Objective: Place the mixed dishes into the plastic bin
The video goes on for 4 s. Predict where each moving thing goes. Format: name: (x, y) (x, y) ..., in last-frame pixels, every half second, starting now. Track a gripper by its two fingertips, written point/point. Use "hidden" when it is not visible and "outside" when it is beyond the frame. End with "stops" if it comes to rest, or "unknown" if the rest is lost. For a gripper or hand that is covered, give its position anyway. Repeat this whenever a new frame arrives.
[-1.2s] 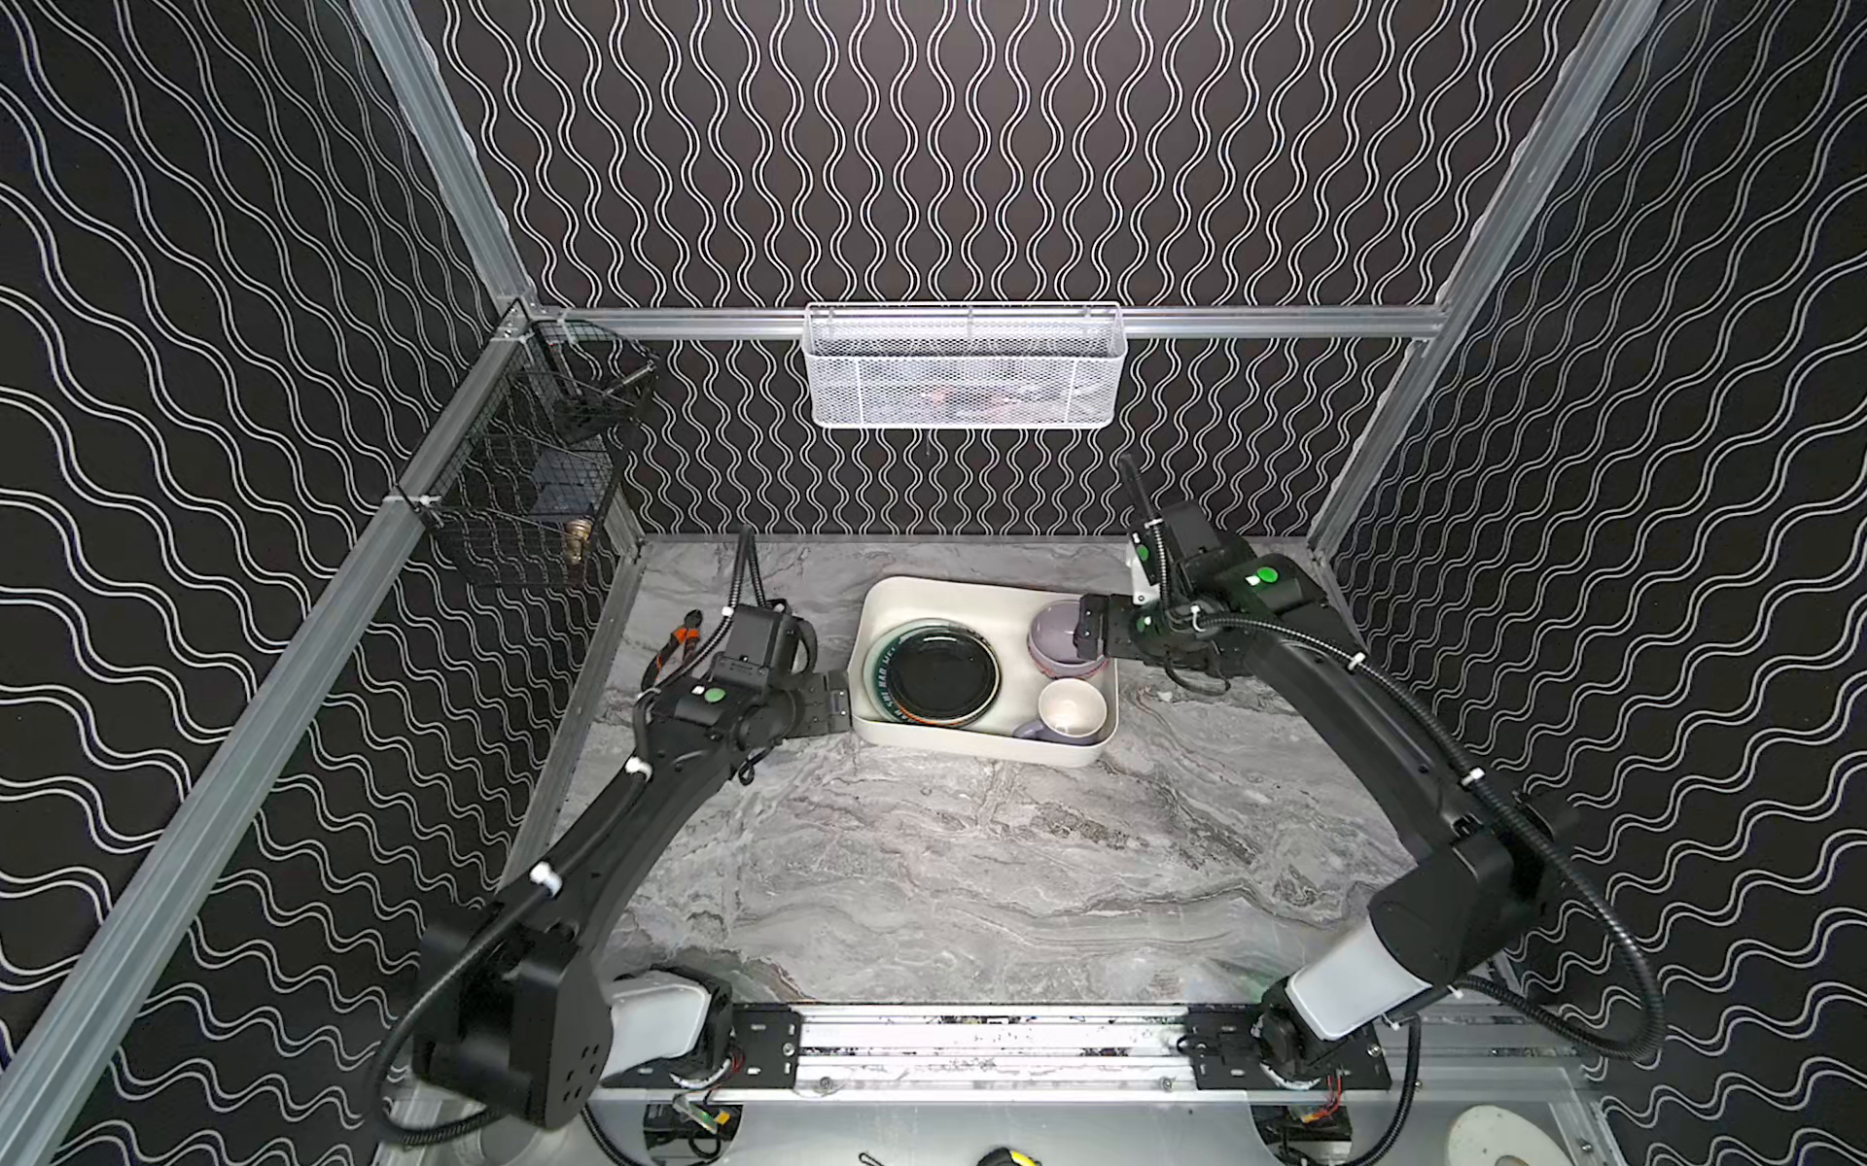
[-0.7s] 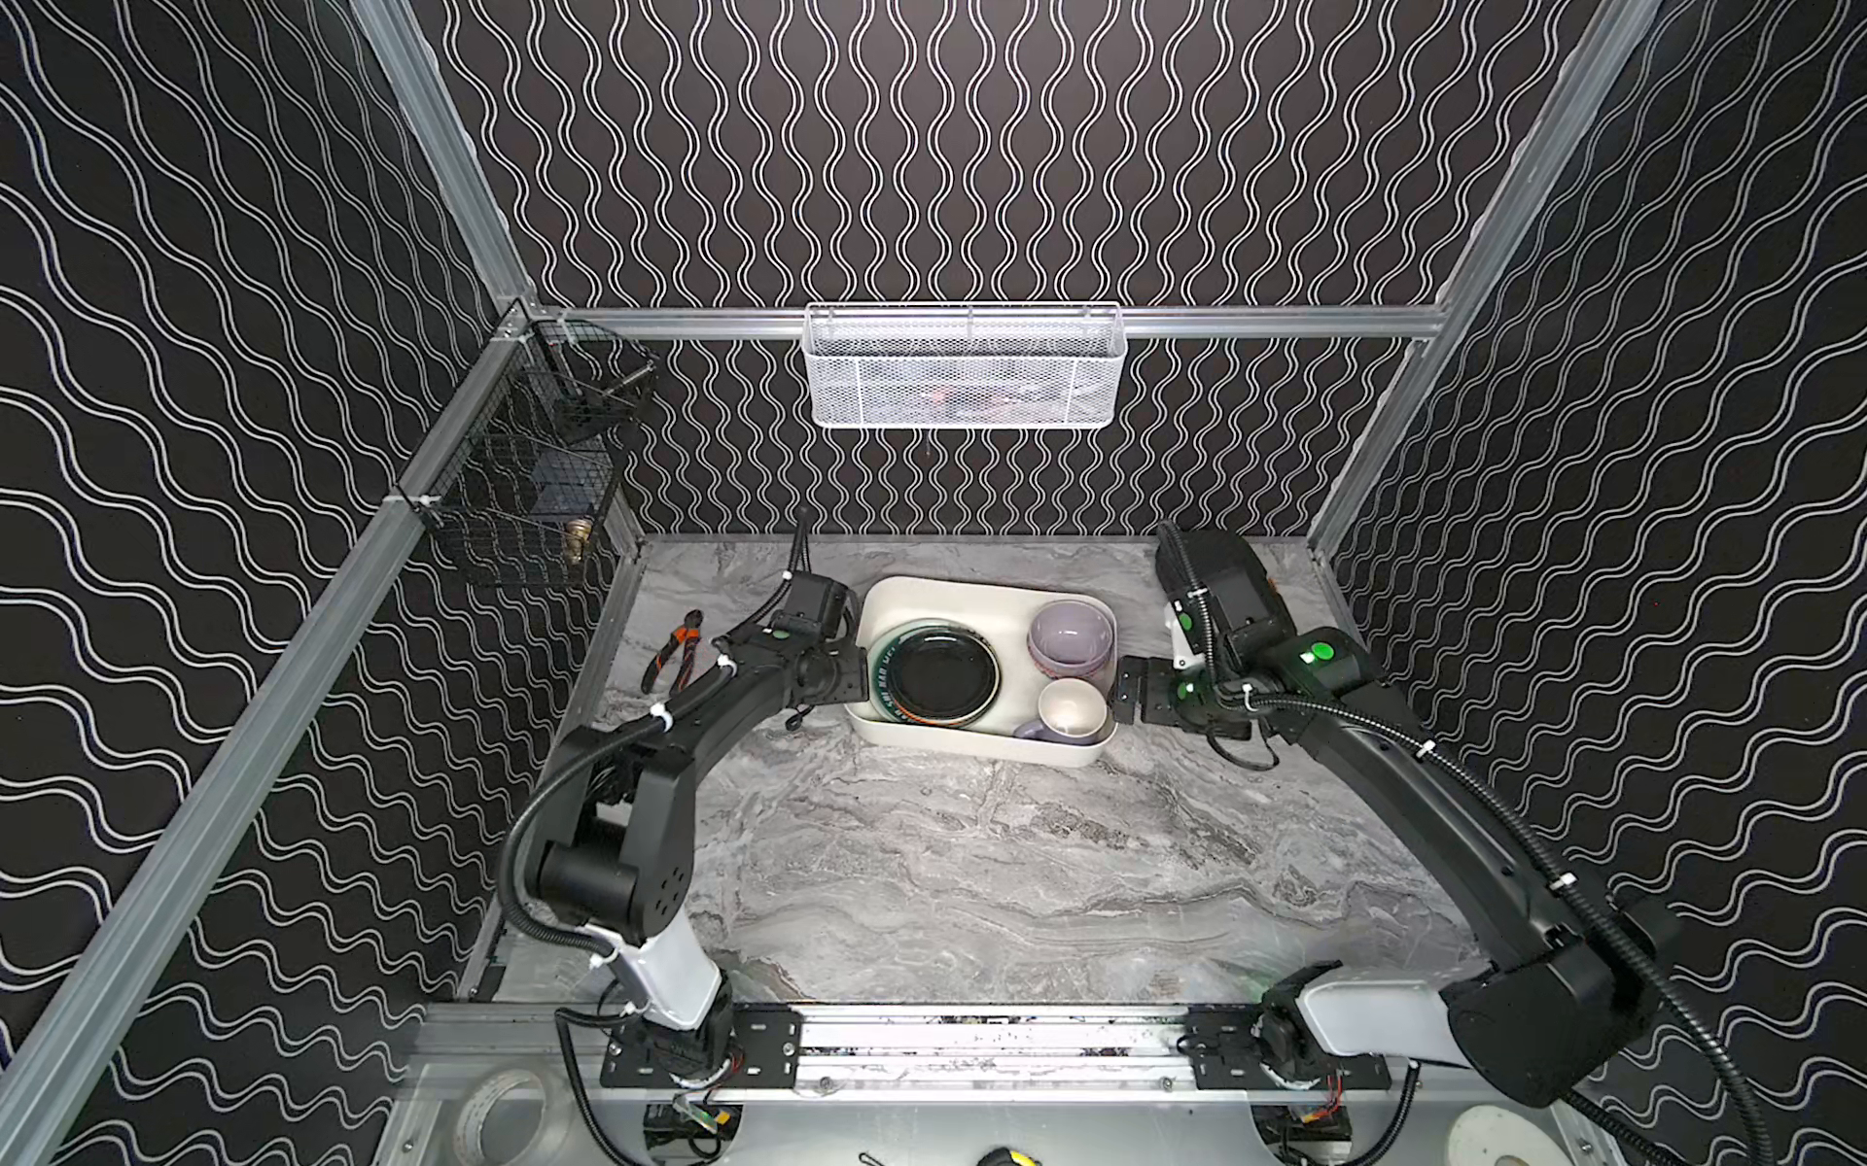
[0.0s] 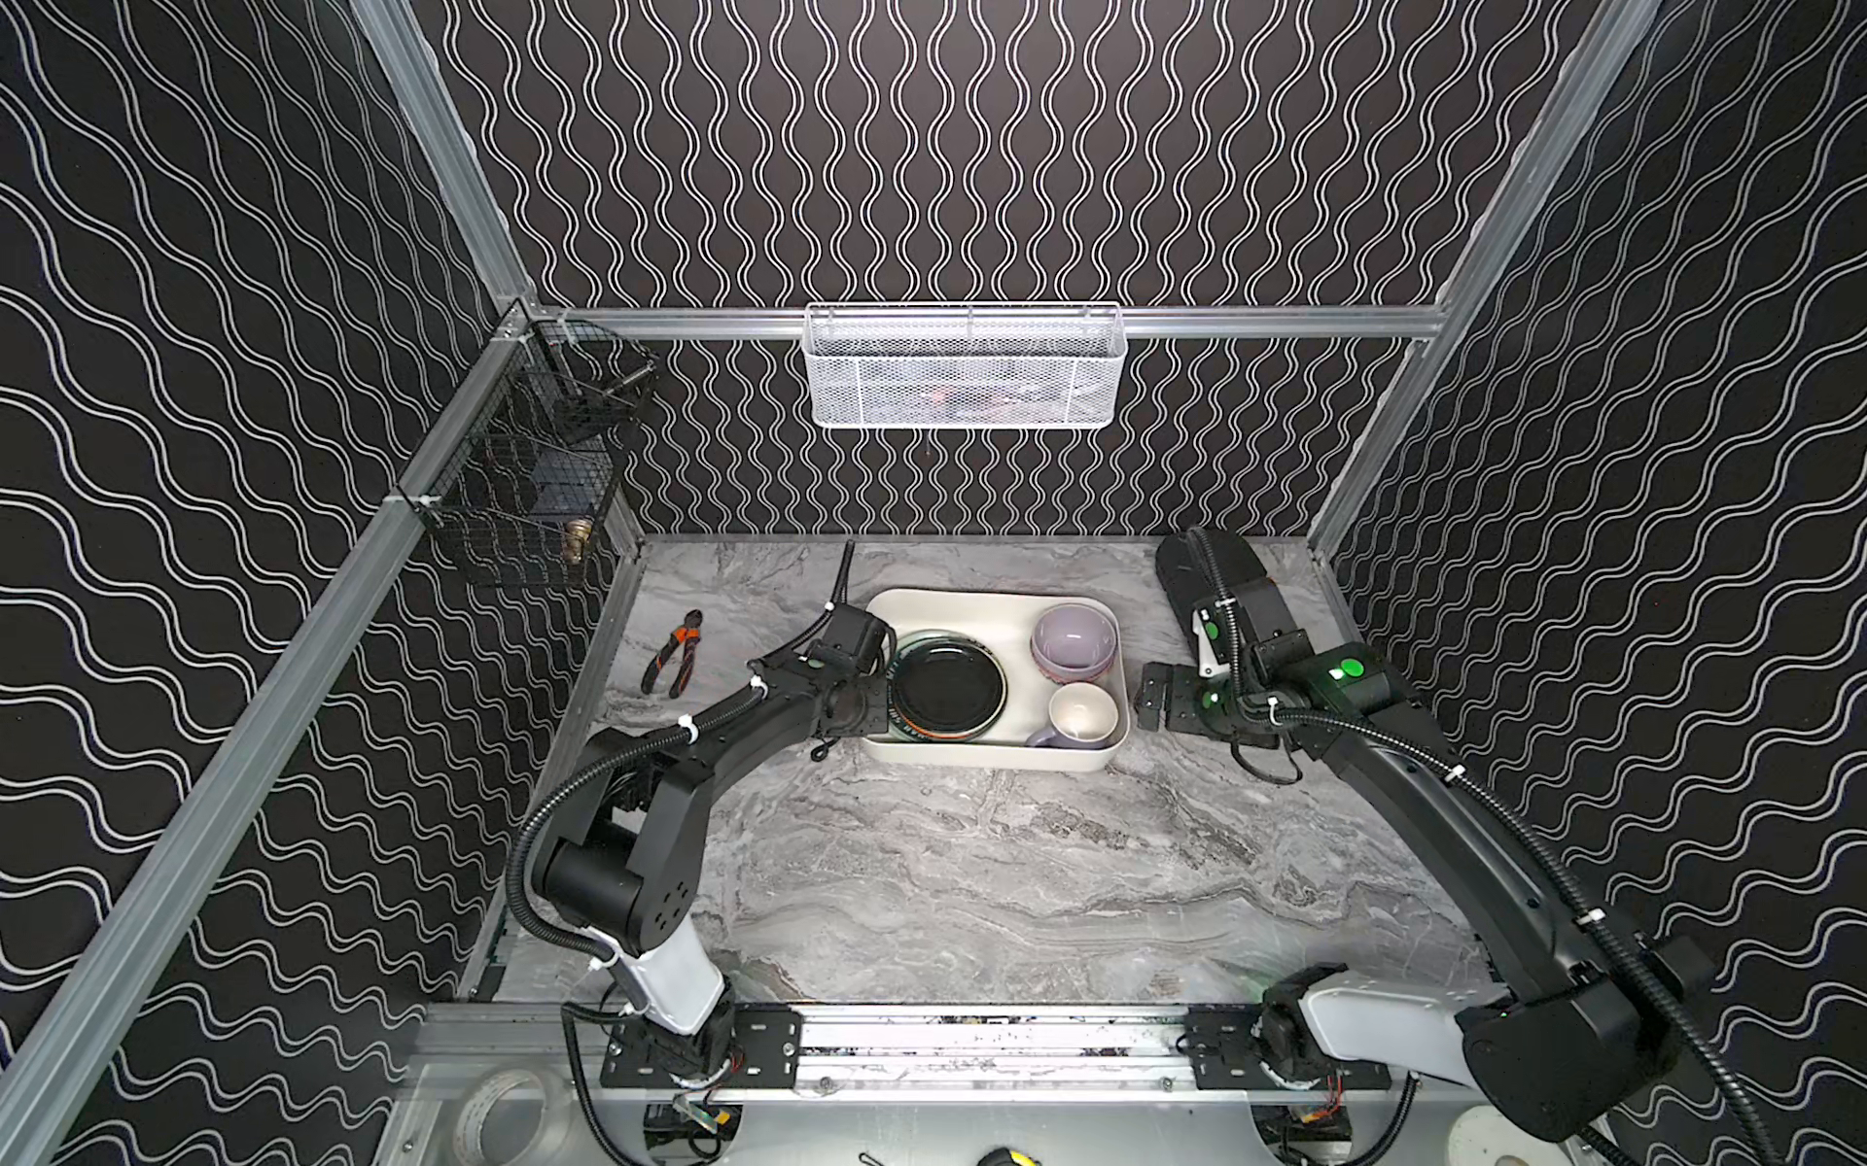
cream plastic bin: (992, 676) (989, 700) (995, 720) stops
black plate stacked on green-rimmed plate: (942, 685) (939, 708) (942, 729) stops
purple bowl: (1074, 638) (1074, 659) (1079, 679) stops
white mug with purple handle: (1079, 714) (1082, 737) (1088, 761) stops
robot's left gripper: (861, 715)/(861, 715) (856, 742)/(859, 742) (832, 760)/(883, 759) (725, 677)/(803, 673) (717, 711)/(789, 706) (731, 703)/(800, 701) stops
robot's right gripper: (1140, 704)/(1218, 713) (1134, 704)/(1211, 709) (1133, 704)/(1211, 710) (1184, 694)/(1262, 705) (1238, 708)/(1314, 730) (1221, 707)/(1291, 722) (1217, 692)/(1287, 703) stops

